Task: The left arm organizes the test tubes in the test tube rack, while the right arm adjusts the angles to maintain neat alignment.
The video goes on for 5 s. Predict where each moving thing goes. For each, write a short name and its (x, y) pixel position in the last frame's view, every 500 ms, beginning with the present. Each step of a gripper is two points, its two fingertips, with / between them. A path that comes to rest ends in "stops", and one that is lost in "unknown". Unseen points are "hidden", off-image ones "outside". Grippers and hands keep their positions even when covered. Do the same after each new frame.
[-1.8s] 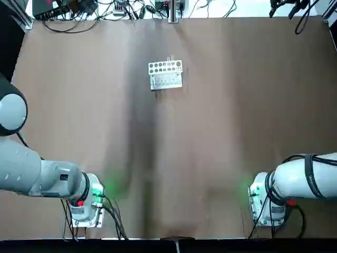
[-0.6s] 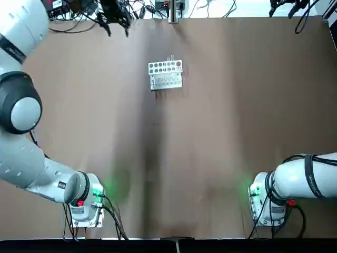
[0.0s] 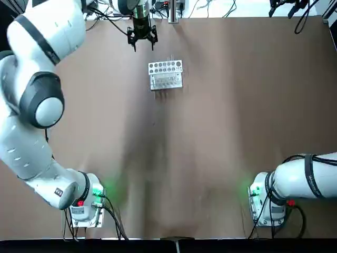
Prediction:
left gripper: (135, 52)/(153, 50) (144, 53)/(161, 50) (152, 56)/(167, 53) (155, 62)/(171, 59) (157, 65)/(172, 62) (157, 66)/(172, 64) (157, 68)/(171, 66) (158, 70)/(169, 68) stops

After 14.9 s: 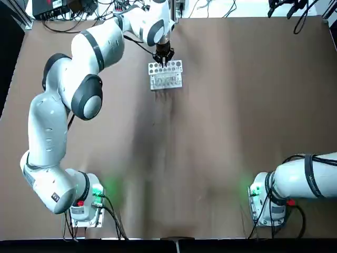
clear test tube: (164, 72) (164, 72) (164, 72) (164, 71) (164, 68) (164, 65) (163, 60) (162, 56) (161, 53) stops
left gripper: (163, 67)/(166, 67) (163, 67)/(166, 67) (163, 67)/(166, 67) (163, 66)/(166, 66) (162, 63)/(166, 62) (162, 59)/(165, 59) (161, 55)/(164, 54) (159, 51)/(163, 50) (158, 49)/(162, 48) (159, 45)/(162, 44) (160, 46)/(163, 45)

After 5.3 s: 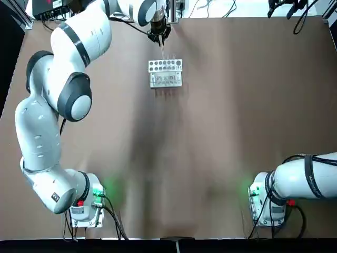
clear test tube: (163, 52) (163, 54) (163, 55) (163, 56) (163, 57) (164, 61) (164, 64) stops
left gripper: (160, 47)/(164, 46) (160, 49)/(164, 48) (160, 50)/(164, 49) (160, 51)/(164, 50) (158, 49)/(164, 47) (150, 41)/(161, 37) (133, 33)/(149, 28) (91, 23)/(110, 20) (68, 18)/(88, 16) (65, 17)/(86, 17) (65, 17)/(86, 17)
right gripper: (269, 17)/(289, 19) (269, 17)/(289, 19) (269, 17)/(289, 19) (269, 17)/(289, 19) (269, 18)/(288, 19) (267, 18)/(286, 19) (257, 22)/(276, 22) (226, 34)/(243, 32) (201, 47)/(215, 46) (188, 55)/(199, 55) (184, 56)/(192, 56)

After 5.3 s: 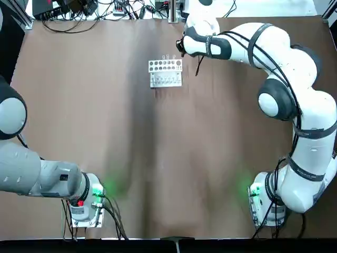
right gripper: (182, 57)/(189, 56) (179, 60)/(183, 58) (177, 61)/(179, 60) (175, 62)/(178, 61) (174, 62)/(176, 61) (173, 62)/(175, 61) (174, 60)/(176, 59) (187, 45)/(190, 44) (209, 32)/(215, 30) (234, 25)/(246, 24) (259, 19)/(277, 19)

